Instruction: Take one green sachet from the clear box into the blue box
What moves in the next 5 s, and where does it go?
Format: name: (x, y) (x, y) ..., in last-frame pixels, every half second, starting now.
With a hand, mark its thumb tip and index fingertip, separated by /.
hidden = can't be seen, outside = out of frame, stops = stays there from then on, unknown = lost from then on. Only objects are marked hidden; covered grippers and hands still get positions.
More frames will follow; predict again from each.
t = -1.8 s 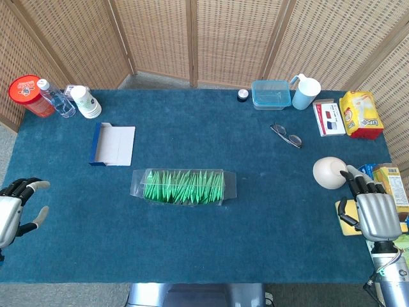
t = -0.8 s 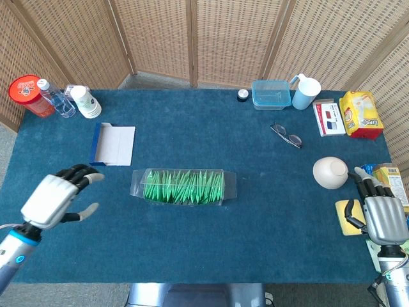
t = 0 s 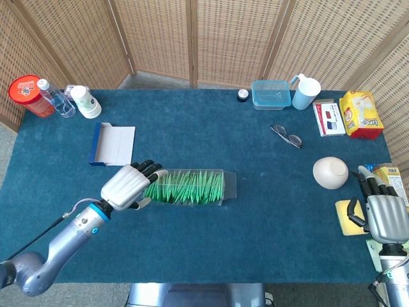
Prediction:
clear plastic box with hinged lid: (183, 187) (183, 187) (183, 187) (183, 187) (183, 187) (183, 185) (183, 182) (183, 178) (185, 178) (186, 175) (193, 180)
green sachet: (194, 187) (194, 187) (194, 187) (194, 187) (194, 187) (194, 189) (194, 187) (193, 183) (196, 182) (197, 178) (204, 183)
left robot hand: (150, 200)/(167, 172) (168, 193)/(181, 173) (174, 188)/(186, 171) (174, 183)/(183, 169) (175, 170)/(180, 166) (176, 165)/(180, 161) (174, 160)/(180, 150) (170, 155)/(171, 149) (172, 157)/(169, 153) (172, 157)/(168, 154) (180, 164)/(176, 161)
right robot hand: (355, 199)/(353, 173) (362, 203)/(363, 175) (366, 203)/(367, 177) (364, 204)/(365, 177) (363, 205)/(364, 177) (363, 204)/(364, 177) (363, 204)/(364, 177) (362, 203)/(361, 176) (362, 204)/(364, 177) (364, 204)/(365, 177) (367, 208)/(369, 181)

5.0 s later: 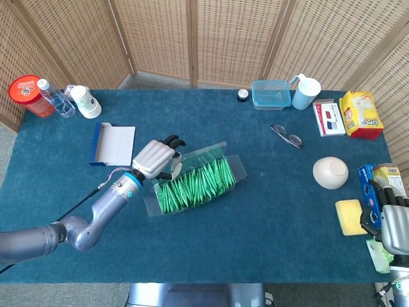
left robot hand: (180, 164)/(176, 161) (177, 163)/(181, 155) (165, 159)/(168, 149) (155, 155)/(158, 144) (161, 156)/(168, 144) (176, 169)/(188, 156) (191, 180)/(206, 168) (196, 181)/(210, 168) (199, 183)/(212, 171) (201, 182)/(213, 171) (202, 181)/(213, 171)
right robot hand: (367, 208)/(369, 181) (365, 208)/(366, 180) (364, 208)/(365, 180) (364, 207)/(365, 180) (365, 208)/(367, 180) (367, 208)/(368, 180) (368, 208)/(370, 181) (372, 211)/(374, 182) (378, 212)/(380, 183) stops

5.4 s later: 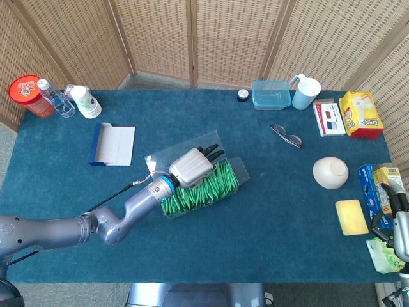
green sachet: (208, 184) (208, 184) (208, 184) (208, 183) (208, 178) (199, 161) (167, 138) (134, 141) (128, 150) (130, 154) (130, 154)
left robot hand: (202, 181)/(213, 171) (203, 181)/(214, 171) (204, 179)/(213, 172) (206, 178)/(212, 172) (204, 172)/(211, 165) (188, 159)/(194, 147) (154, 142)/(156, 133) (125, 142)/(126, 134) (119, 149)/(123, 134) (104, 166)/(110, 146) (74, 191)/(77, 170)
right robot hand: (380, 212)/(382, 184) (382, 213)/(383, 184) (383, 213)/(385, 185) (385, 214)/(386, 185) (384, 213)/(385, 185) (380, 212)/(381, 184) (370, 209)/(372, 181) (363, 207)/(365, 180) (362, 206)/(363, 178) (356, 202)/(356, 174) (346, 198)/(344, 170)

